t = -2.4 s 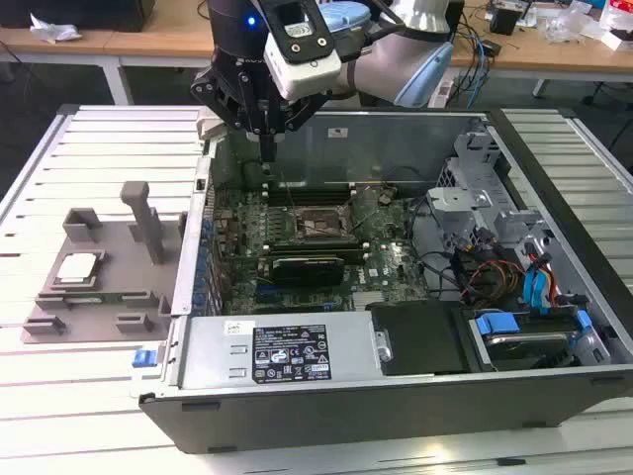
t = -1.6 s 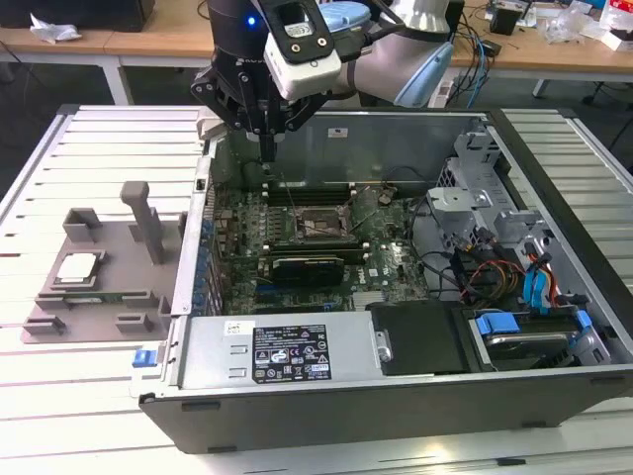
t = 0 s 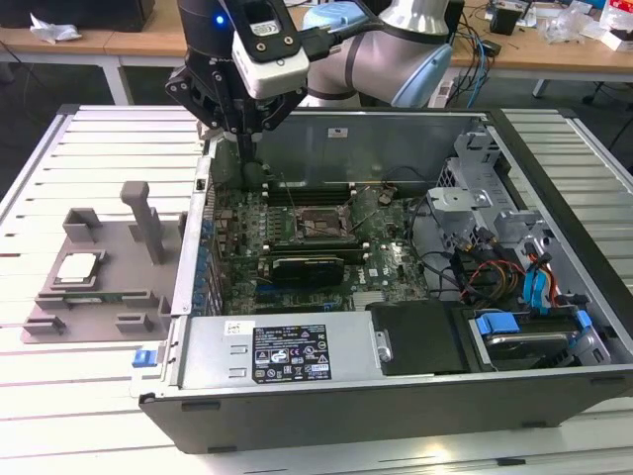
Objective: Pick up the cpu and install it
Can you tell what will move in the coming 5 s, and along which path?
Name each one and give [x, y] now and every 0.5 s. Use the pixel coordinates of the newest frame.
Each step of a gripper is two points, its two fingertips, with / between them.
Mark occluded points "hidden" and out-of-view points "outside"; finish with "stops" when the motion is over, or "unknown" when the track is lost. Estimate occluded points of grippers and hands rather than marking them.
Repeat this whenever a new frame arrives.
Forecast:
gripper: [250, 162]/[250, 162] [244, 162]/[243, 162] [235, 161]/[234, 161] [229, 160]/[229, 160] [225, 160]/[224, 160] [222, 160]/[221, 160] [219, 160]/[219, 160] [216, 160]/[215, 160] [211, 160]/[211, 160] [204, 160]/[204, 160] [198, 159]/[197, 159]

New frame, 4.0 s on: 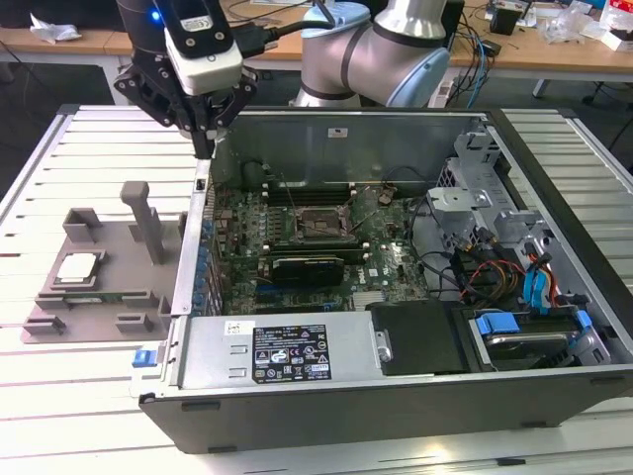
gripper: [211, 160]/[211, 160] [204, 160]/[204, 160] [198, 159]/[197, 159] [190, 159]/[189, 159] [183, 159]/[183, 159] [179, 159]/[178, 159] [173, 159]/[172, 159] [162, 158]/[162, 158] [152, 158]/[151, 158] [141, 157]/[140, 157] [129, 157]/[128, 157]

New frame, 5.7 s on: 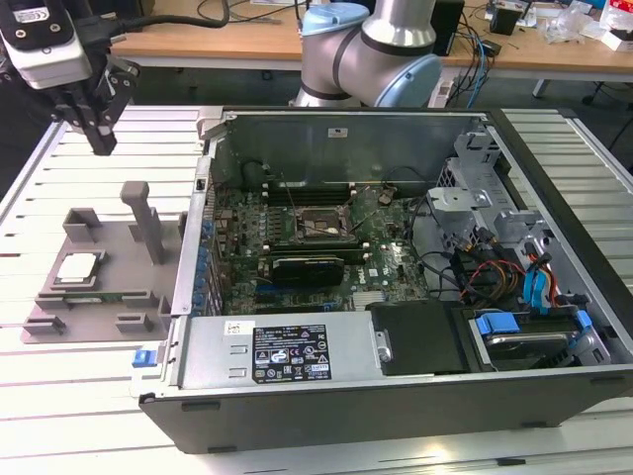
gripper: [112, 157]/[112, 157] [105, 156]/[104, 156] [94, 156]/[93, 156] [84, 156]/[84, 156] [70, 155]/[69, 155] [60, 154]/[60, 154] [48, 154]/[48, 154] [36, 153]/[35, 153] [27, 153]/[27, 153] [20, 153]/[20, 153] [25, 163]/[24, 163]

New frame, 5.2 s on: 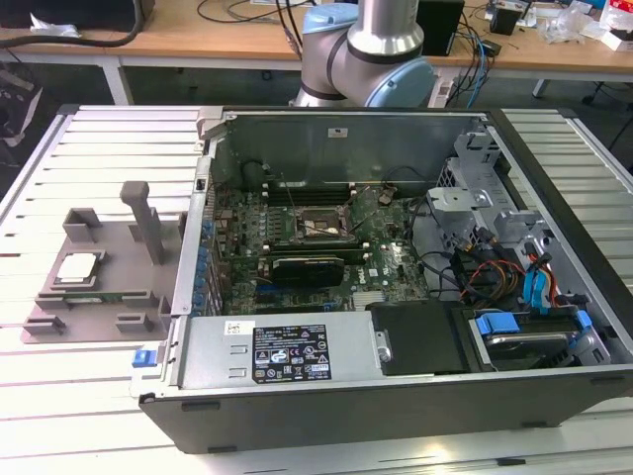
gripper: [27, 167]/[27, 167] [35, 178]/[34, 178] [42, 185]/[42, 185] [54, 193]/[54, 193] [58, 196]/[57, 196] [58, 196]/[57, 196] [58, 196]/[57, 196] [59, 198]/[58, 198] [61, 202]/[61, 202] [63, 205]/[62, 205] [65, 212]/[65, 212]

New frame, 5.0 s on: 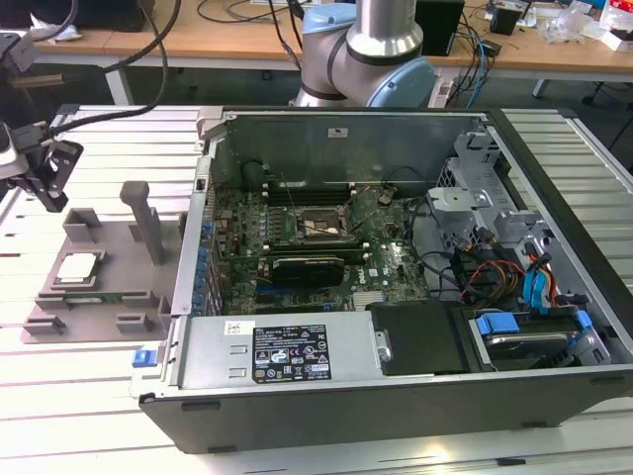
gripper: [65, 212]/[65, 212] [68, 219]/[68, 219] [66, 229]/[66, 229] [70, 239]/[69, 239] [71, 247]/[71, 247] [73, 257]/[72, 257] [76, 263]/[76, 263] [78, 266]/[78, 266] [80, 266]/[80, 266] [87, 266]/[73, 266] [97, 264]/[61, 266]

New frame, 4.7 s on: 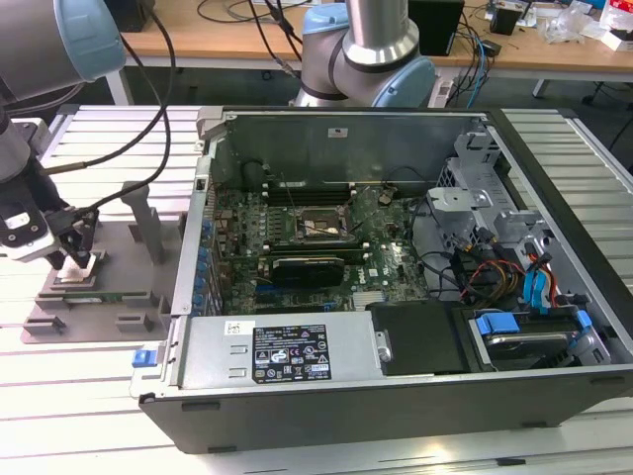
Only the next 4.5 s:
gripper: [90, 265]/[70, 266] [100, 263]/[58, 266] [103, 268]/[62, 271] stops

